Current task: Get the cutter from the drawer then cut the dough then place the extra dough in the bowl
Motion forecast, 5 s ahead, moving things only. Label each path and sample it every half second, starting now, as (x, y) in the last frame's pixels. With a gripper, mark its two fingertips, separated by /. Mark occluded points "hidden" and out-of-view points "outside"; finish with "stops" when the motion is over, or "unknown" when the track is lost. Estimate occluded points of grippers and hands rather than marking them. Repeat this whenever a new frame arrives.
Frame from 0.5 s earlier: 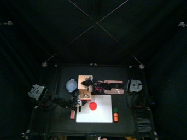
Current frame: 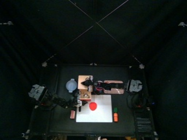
robot's left gripper: (85, 101)/(87, 101) (85, 101)/(87, 102) (84, 102)/(86, 103) (83, 103)/(83, 107) (81, 96)/(80, 102) (74, 97)/(73, 103) (70, 95)/(69, 101) (70, 95)/(69, 101) (70, 94)/(70, 101) (70, 94)/(70, 100) (70, 93)/(70, 99)
robot's right gripper: (82, 85)/(82, 85) (82, 85)/(82, 85) (82, 85)/(82, 85) (82, 84)/(82, 84) (82, 87)/(82, 87) (86, 95)/(86, 94) (86, 99)/(86, 93) (86, 97)/(86, 92) (86, 98)/(87, 92) (86, 97)/(86, 93) (85, 96)/(85, 95)

